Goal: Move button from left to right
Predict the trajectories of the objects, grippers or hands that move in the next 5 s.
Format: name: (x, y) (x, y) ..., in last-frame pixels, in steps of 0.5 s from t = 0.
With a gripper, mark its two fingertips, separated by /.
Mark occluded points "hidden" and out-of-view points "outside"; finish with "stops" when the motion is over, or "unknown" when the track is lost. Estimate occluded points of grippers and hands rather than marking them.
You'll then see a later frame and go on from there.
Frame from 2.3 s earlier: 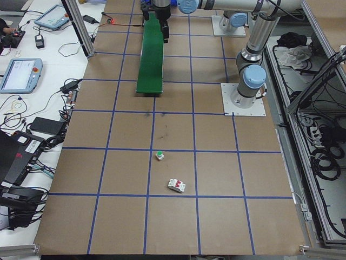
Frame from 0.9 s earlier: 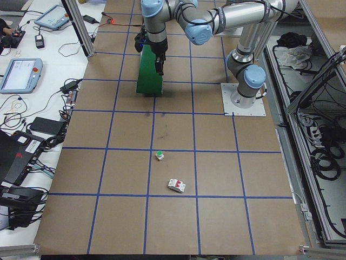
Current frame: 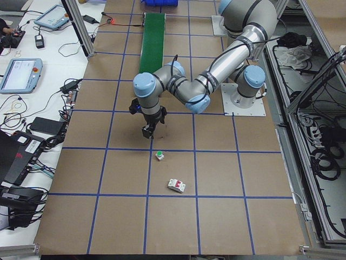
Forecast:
green push button with white base: (160, 156) (160, 156) (160, 156) (160, 153) (159, 143) (159, 132) (156, 112) (153, 84) (153, 74) stops
robot's left gripper: (152, 137)/(162, 124) (152, 157)/(164, 145) (153, 161)/(165, 150) (159, 158)/(160, 156) (160, 156)/(160, 156) (162, 142)/(162, 142) (154, 107)/(154, 107) (152, 82)/(152, 82) (153, 73)/(153, 73) (153, 74)/(153, 74) (149, 73)/(149, 73)

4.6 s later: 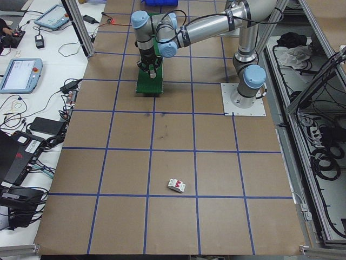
green push button with white base: (152, 74) (151, 74) (150, 75) (150, 73) (150, 71) (151, 67) (151, 64) (151, 59) (152, 56) (152, 53) (152, 49)
robot's left gripper: (152, 74)/(153, 74) (148, 73)/(149, 73) (146, 74)/(152, 75) (143, 74)/(157, 75) (143, 74)/(157, 75) (145, 72)/(159, 72) (150, 70)/(163, 64) (158, 65)/(162, 55) (156, 50)/(156, 39) (158, 39)/(158, 28) (159, 30)/(159, 19)

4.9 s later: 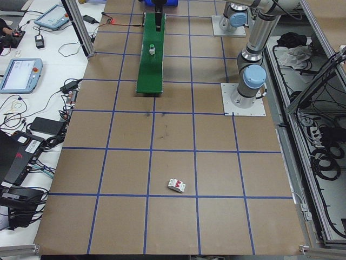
green push button with white base: (152, 50) (152, 47) (153, 44) (153, 41) (153, 38) (153, 35) (154, 32) (154, 30) (154, 27) (149, 17) hidden
robot's left gripper: (158, 31)/(159, 20) (161, 26)/(161, 15) (162, 24)/(163, 13) (163, 22)/(164, 12) (163, 22)/(164, 11) (163, 22)/(164, 11) (166, 20)/(166, 9) (164, 22)/(165, 11) (163, 22)/(164, 10) (159, 23)/(160, 12) (151, 24)/(152, 13)
robot's right gripper: outside outside (153, 7)/(153, 1) (149, 17)/(149, 13) (148, 23)/(149, 19) (150, 27)/(151, 23) (151, 29)/(152, 26) (153, 31)/(154, 29) (153, 29)/(153, 29) (148, 20)/(148, 20) outside

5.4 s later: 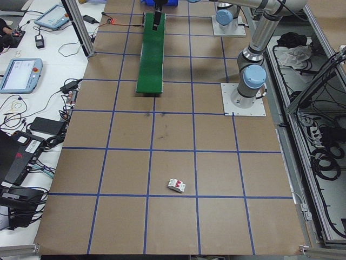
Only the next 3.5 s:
robot's left gripper: (155, 30)/(156, 19) (157, 31)/(157, 21) (157, 31)/(157, 20) (158, 31)/(156, 20) (157, 29)/(156, 19) (154, 28)/(153, 16) (155, 36)/(155, 25) (160, 36)/(159, 25)

